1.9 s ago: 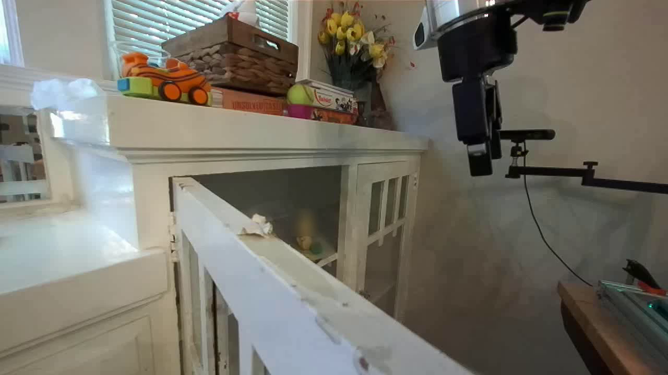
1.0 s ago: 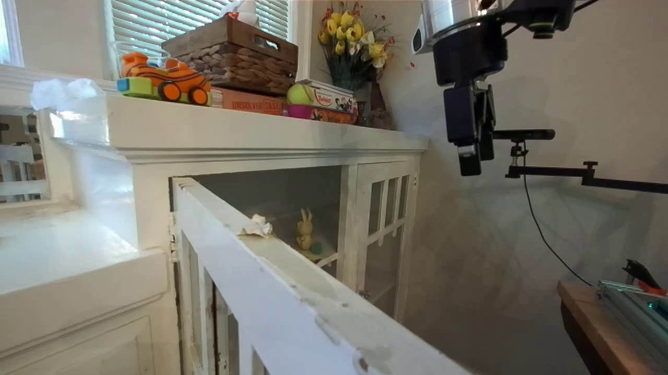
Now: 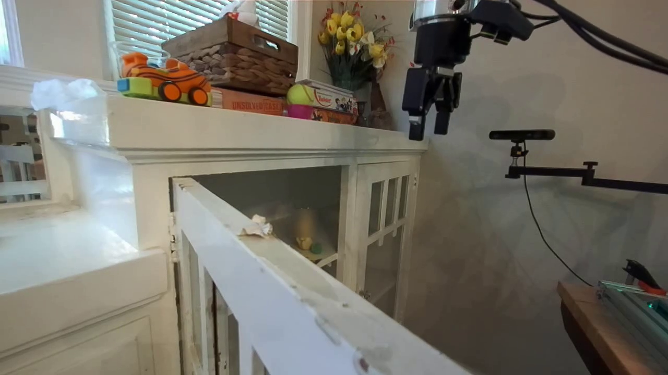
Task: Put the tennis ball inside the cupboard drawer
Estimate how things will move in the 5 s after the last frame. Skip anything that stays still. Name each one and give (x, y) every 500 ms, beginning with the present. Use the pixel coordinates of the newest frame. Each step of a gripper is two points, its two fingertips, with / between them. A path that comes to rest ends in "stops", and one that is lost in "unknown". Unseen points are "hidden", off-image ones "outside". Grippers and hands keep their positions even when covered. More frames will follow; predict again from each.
gripper: (439, 134)/(416, 139) (413, 88)/(388, 88) (399, 76)/(373, 73) (389, 74)/(363, 69) (359, 82)/(335, 74) (339, 84)/(316, 78) (327, 90)/(306, 87) (316, 95)/(298, 93) (308, 95)/(296, 94) (307, 93)/(293, 92) (312, 90)/(292, 88)

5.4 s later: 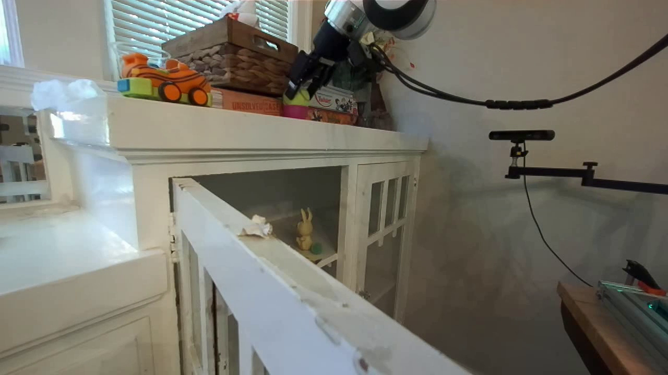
yellow-green tennis ball: (296, 98) (295, 98) (316, 77) (343, 116) (371, 164) (399, 212) (388, 222) (376, 220) (373, 220) (367, 218) (351, 216)
gripper: (306, 97)/(289, 96) (302, 99)/(288, 98) (321, 77)/(308, 75) (376, 82)/(370, 80) (408, 144)/(405, 149) (405, 207)/(400, 217) (392, 216)/(384, 228) (379, 214)/(370, 225) (378, 216)/(368, 227) (373, 213)/(364, 224) (355, 209)/(347, 219)

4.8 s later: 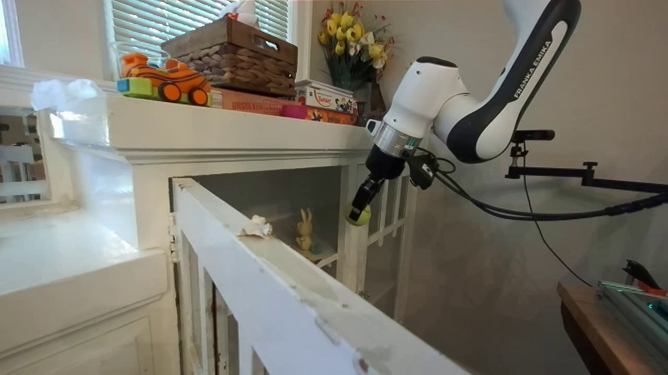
yellow-green tennis ball: (358, 214) (341, 219) (328, 229) (326, 231) (325, 234) (331, 241) (327, 241) stops
gripper: (362, 208)/(353, 219) (346, 216)/(337, 226) (332, 223)/(323, 235) (329, 227)/(320, 240) (330, 228)/(321, 241) (335, 234)/(324, 245) (333, 234)/(320, 244) (328, 232)/(315, 241) (326, 237)/(313, 247) (326, 240)/(313, 250) (332, 238)/(316, 246)

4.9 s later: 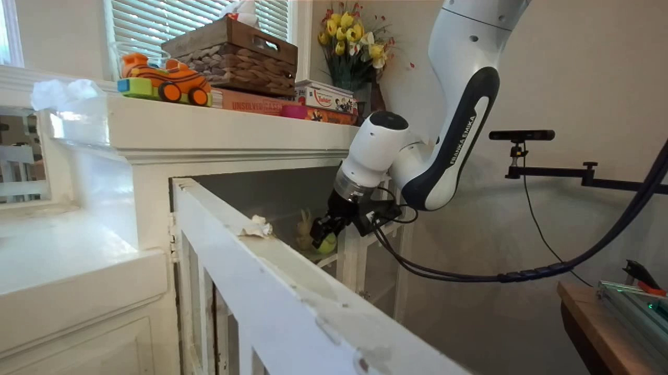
yellow-green tennis ball: (325, 243) (321, 242) (318, 246) (318, 249) (313, 247) (304, 244) (299, 246) (297, 248) stops
gripper: (332, 237)/(316, 246) (330, 239)/(311, 245) (325, 241)/(306, 248) (326, 243)/(307, 250) (322, 241)/(304, 248) (310, 238)/(292, 247) (305, 242)/(288, 252) (304, 243)/(287, 254) (302, 244)/(284, 254) stops

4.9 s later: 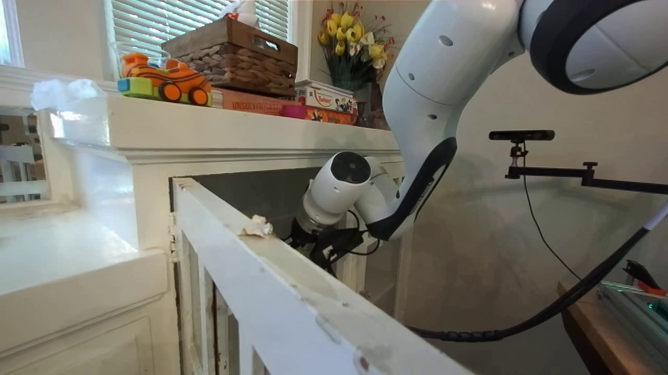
gripper: (298, 247)/(281, 257) (301, 244)/(277, 258) (303, 243)/(277, 258) (306, 232)/(280, 246) (326, 223)/(301, 239) (346, 225)/(326, 246) (374, 217)/(357, 239) (379, 201)/(361, 220) (408, 210)/(387, 232) (399, 221)/(375, 238) (387, 222)/(367, 235)

